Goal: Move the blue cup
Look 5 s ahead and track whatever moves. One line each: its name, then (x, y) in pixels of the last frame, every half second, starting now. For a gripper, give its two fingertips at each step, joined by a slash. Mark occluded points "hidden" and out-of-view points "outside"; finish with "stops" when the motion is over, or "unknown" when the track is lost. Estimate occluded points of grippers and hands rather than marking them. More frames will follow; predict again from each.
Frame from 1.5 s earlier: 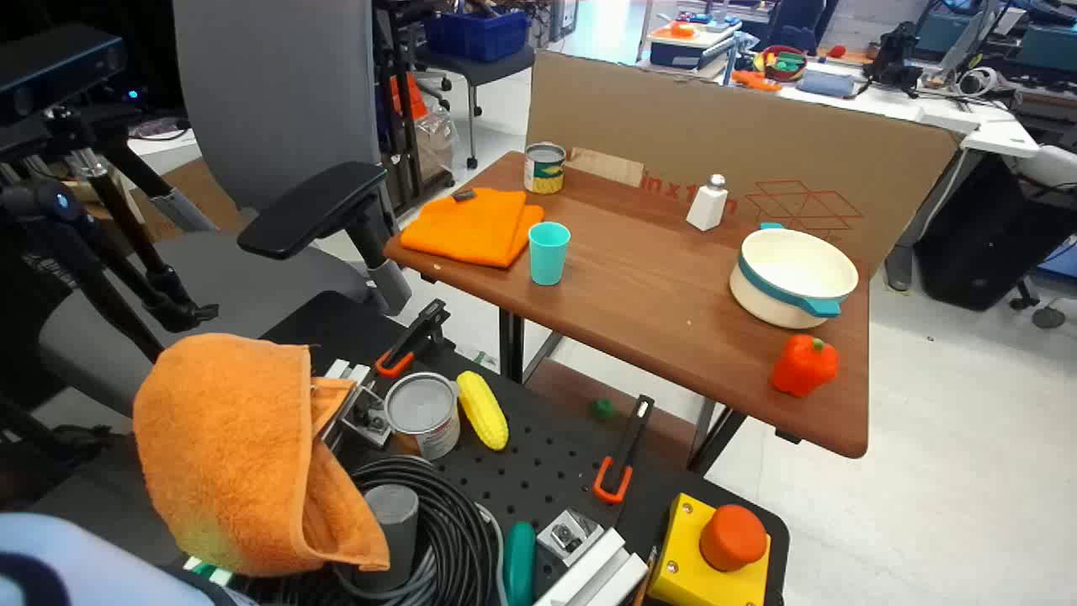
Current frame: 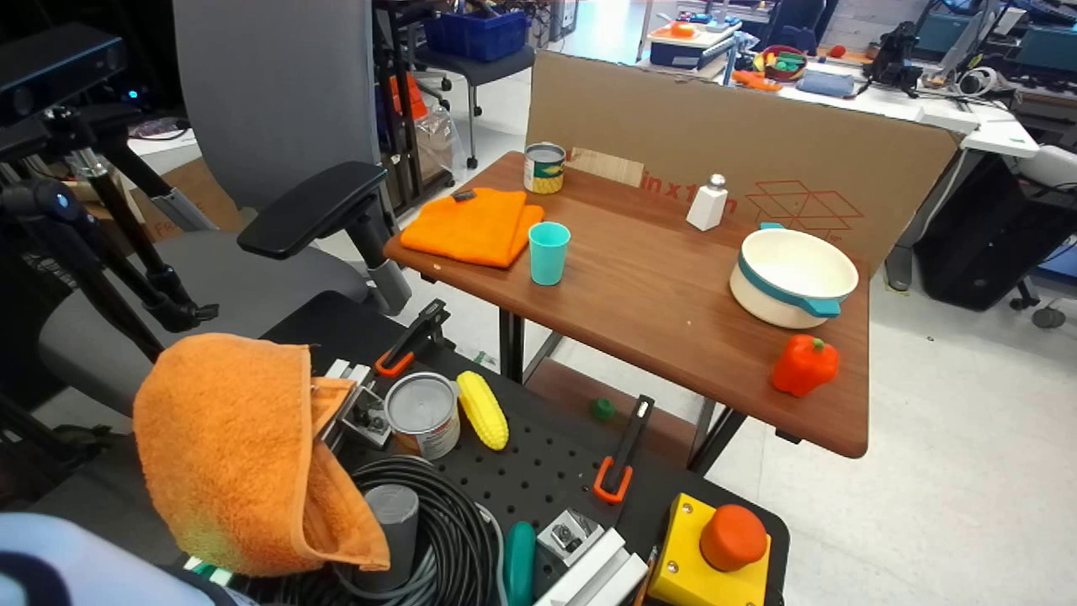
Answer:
blue plastic cup: (549, 253) (549, 253) (549, 253) (549, 253) (549, 253) (549, 252) (553, 247) (590, 252) (632, 259) (659, 264) (668, 266)
gripper: outside (803, 62)/(657, 42) (645, 165)/(548, 150) (596, 216)/(524, 201) (575, 242)/(515, 227) (575, 260)/(530, 249) (568, 259)/(542, 253) (642, 234)/(613, 226) (677, 271)/(652, 257) (668, 281)/(648, 265) (689, 288)/(656, 260)

